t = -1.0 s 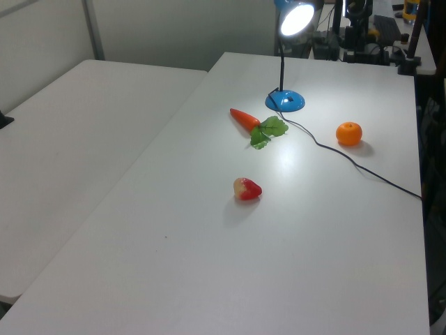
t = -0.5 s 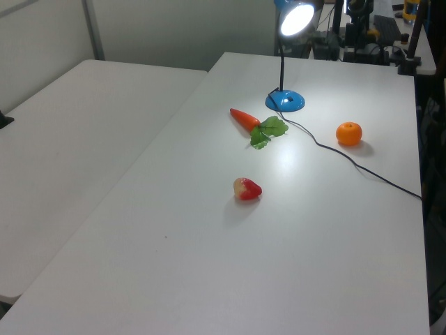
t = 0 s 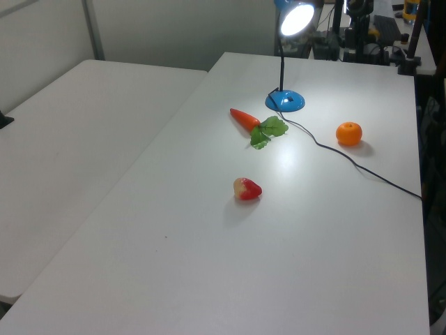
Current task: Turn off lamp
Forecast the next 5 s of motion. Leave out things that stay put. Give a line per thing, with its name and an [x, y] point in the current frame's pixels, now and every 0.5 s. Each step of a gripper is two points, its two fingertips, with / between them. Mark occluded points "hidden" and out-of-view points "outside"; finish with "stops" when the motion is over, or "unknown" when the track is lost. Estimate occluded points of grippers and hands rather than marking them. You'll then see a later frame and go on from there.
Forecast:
gripper: [359, 54]/[353, 61] [351, 61]/[347, 63] [334, 69]/[331, 70] [311, 86]/[310, 86] [301, 89]/[301, 89] [294, 95]/[294, 95] [292, 95]/[292, 96] [292, 98]/[292, 98] stops

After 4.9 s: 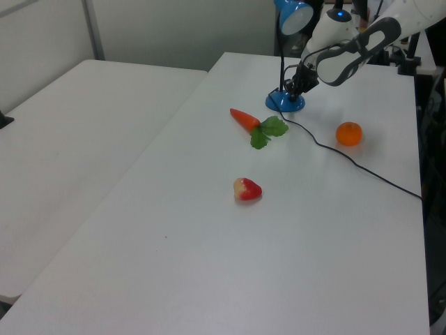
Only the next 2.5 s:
gripper: [292, 100]/[292, 100] [293, 97]/[293, 97] [304, 88]/[304, 88] [330, 72]/[326, 75] [348, 57]/[337, 69] [356, 53]/[345, 64]

